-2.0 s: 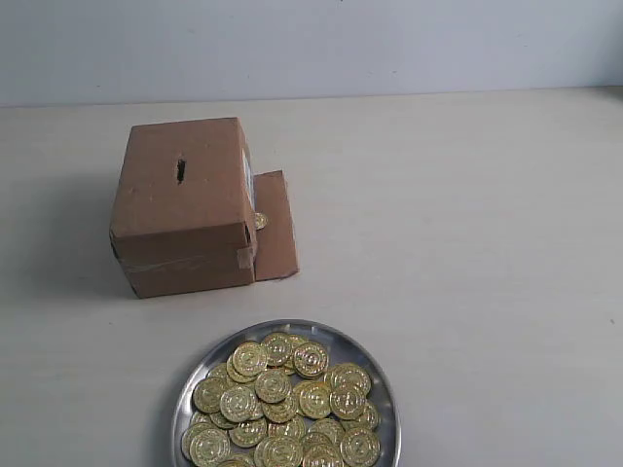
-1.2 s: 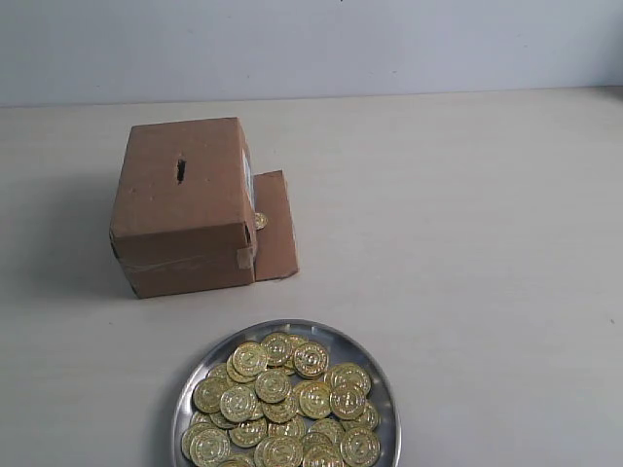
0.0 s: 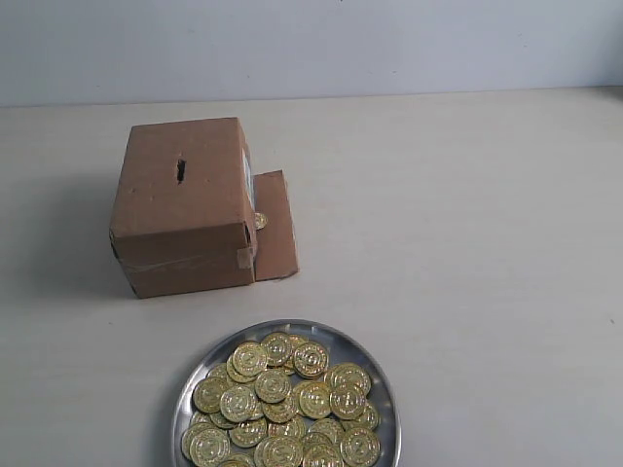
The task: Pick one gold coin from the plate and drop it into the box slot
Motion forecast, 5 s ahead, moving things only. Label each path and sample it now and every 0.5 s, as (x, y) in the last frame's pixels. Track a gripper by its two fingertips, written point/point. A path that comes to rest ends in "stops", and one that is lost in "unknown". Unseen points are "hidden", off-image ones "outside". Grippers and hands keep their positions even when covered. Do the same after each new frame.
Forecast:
robot's right gripper: outside outside outside outside outside (437, 177)/(438, 177) (421, 147)/(421, 148) (345, 292)/(346, 291) (289, 394)/(298, 373) (250, 408)/(273, 359) (269, 420)/(285, 368)

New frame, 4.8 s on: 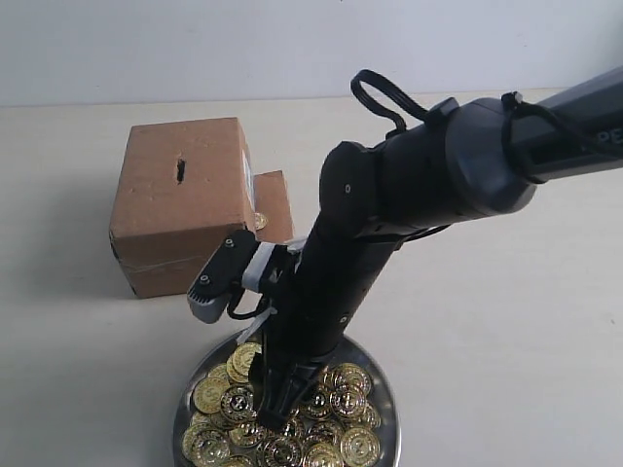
robot's right gripper: (262, 415)/(282, 365) (269, 419)/(284, 368) (264, 435)/(276, 382) (267, 416)/(266, 356) (279, 440)/(282, 379) outside/(288, 416) outside/(287, 431) stops

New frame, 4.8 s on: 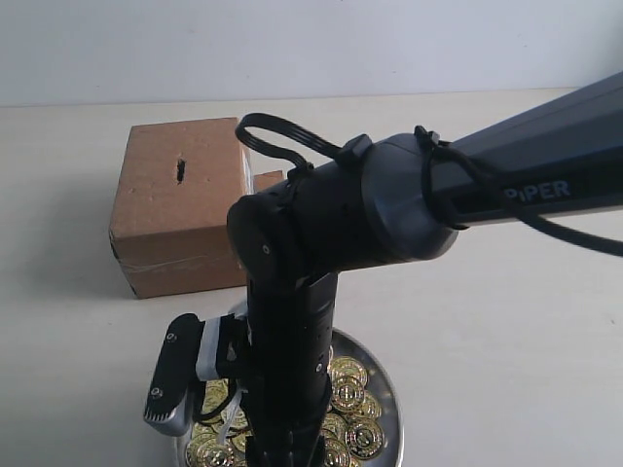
robot's left gripper: outside outside outside outside outside outside outside outside outside outside (41, 389)/(41, 389)
robot's right gripper: outside/(284, 429) outside/(283, 429) outside/(285, 435) outside/(285, 441) outside/(285, 444) outside/(284, 433) (269, 453)/(271, 402) (266, 440)/(267, 388) (272, 445)/(272, 392) (256, 433)/(258, 378) (228, 393)/(231, 337)

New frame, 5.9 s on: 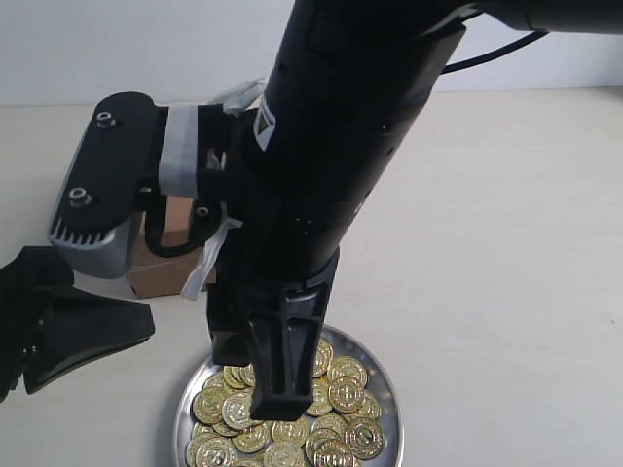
gold coin: hidden (226, 301) (236, 291) (244, 283) (244, 285) hidden (246, 301) (243, 295) (205, 239) (158, 158) (133, 137)
robot's left gripper: (158, 324)/(158, 323) (198, 324)/(198, 324) (200, 336)/(224, 297) (212, 290)/(231, 250) (236, 304)/(257, 265) (247, 285)/(252, 276) (252, 284)/(253, 282) (253, 285)/(254, 284) (190, 239)/(192, 239) (175, 141)/(176, 140) (140, 117)/(142, 116)
robot's right gripper: (228, 363)/(230, 304) (228, 336)/(230, 274) (245, 320)/(246, 259) (245, 320)/(246, 259) (244, 320)/(245, 259) (244, 320)/(245, 259) (245, 313)/(246, 268) (245, 324)/(247, 260) (271, 334)/(284, 270) (302, 303)/(302, 302) (345, 230)/(345, 229)

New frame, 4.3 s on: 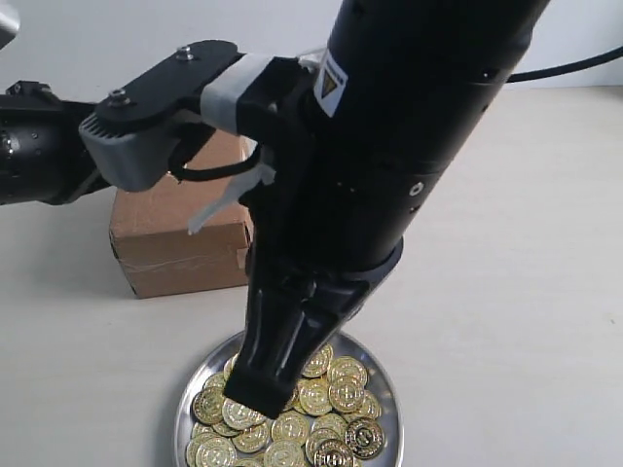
gold coin: (175, 172) (133, 137) hidden hidden hidden (179, 175) hidden hidden hidden hidden hidden
robot's left gripper: (173, 148)/(175, 147) (135, 124)/(137, 123) (175, 105)/(177, 105) (187, 126)/(189, 126) (182, 137)/(184, 137) (180, 151)/(182, 151) (184, 155)/(185, 154) (186, 156)/(192, 155) (159, 105)/(198, 102) outside outside
robot's right gripper: (273, 333)/(274, 331) (334, 248)/(335, 248) (359, 210)/(360, 209) (383, 218)/(383, 218) (384, 219)/(384, 218) (384, 219)/(384, 218) (384, 219)/(384, 218) (384, 219)/(384, 218) (384, 219)/(384, 218) outside outside

